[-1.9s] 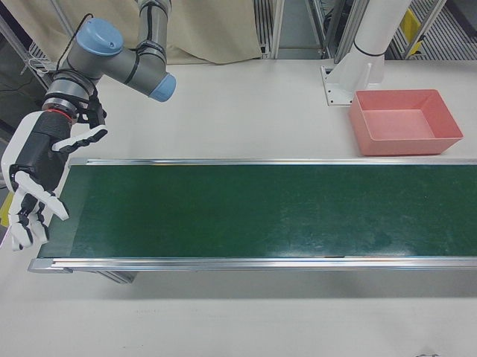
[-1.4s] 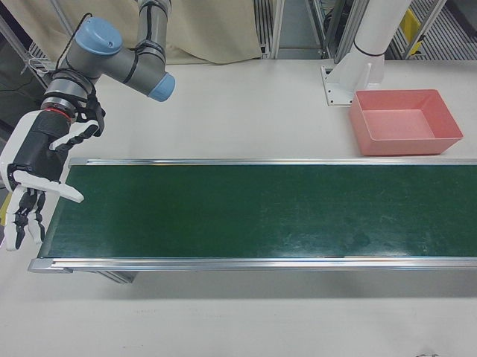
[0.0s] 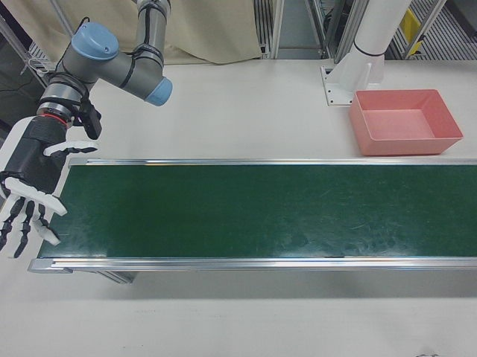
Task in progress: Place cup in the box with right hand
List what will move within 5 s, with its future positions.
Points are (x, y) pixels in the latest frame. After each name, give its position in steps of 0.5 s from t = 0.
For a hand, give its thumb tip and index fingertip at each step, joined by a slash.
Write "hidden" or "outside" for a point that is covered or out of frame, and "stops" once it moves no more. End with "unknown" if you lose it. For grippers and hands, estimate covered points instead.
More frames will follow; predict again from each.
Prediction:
five-fingered robot hand: (97, 147)/(65, 213) (101, 142)/(62, 212) (105, 136)/(59, 212) (107, 135)/(65, 210) (108, 135)/(72, 208) (110, 135)/(80, 206) (118, 137)/(91, 207) (127, 138)/(101, 208) (138, 141)/(113, 211) (183, 161)/(143, 247) (208, 164)/(169, 250)

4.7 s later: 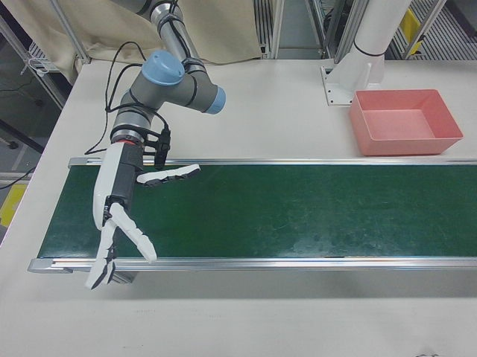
blue plastic cup: hidden hidden (476, 190) (467, 190) (449, 189) (428, 189) (407, 188) (386, 188) (364, 188) (341, 188) (319, 188)
five-fingered robot hand: (199, 168)/(154, 260) (212, 161)/(177, 245) (226, 154)/(201, 229) (253, 155)/(234, 226) (280, 158)/(263, 229) (293, 158)/(280, 226) (306, 159)/(296, 223) (307, 161)/(298, 226) (308, 161)/(298, 228) (311, 160)/(302, 228) (314, 159)/(306, 227)

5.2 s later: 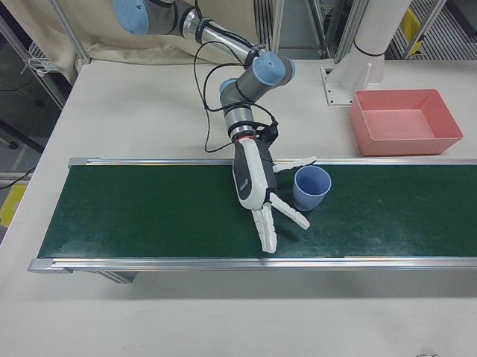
blue plastic cup: (312, 187) (303, 186) (328, 158) (361, 125) (391, 105) (420, 88) (418, 81) (419, 80) (417, 81) (415, 83) (419, 99)
five-fingered robot hand: (315, 158)/(308, 227) (318, 162)/(310, 215) (336, 136)/(342, 185) (357, 103)/(383, 151) (387, 86)/(411, 127) (417, 71)/(438, 104) (417, 65)/(437, 94) (416, 64)/(439, 94) (413, 65)/(439, 95) (410, 67)/(438, 97) (410, 63)/(439, 96)

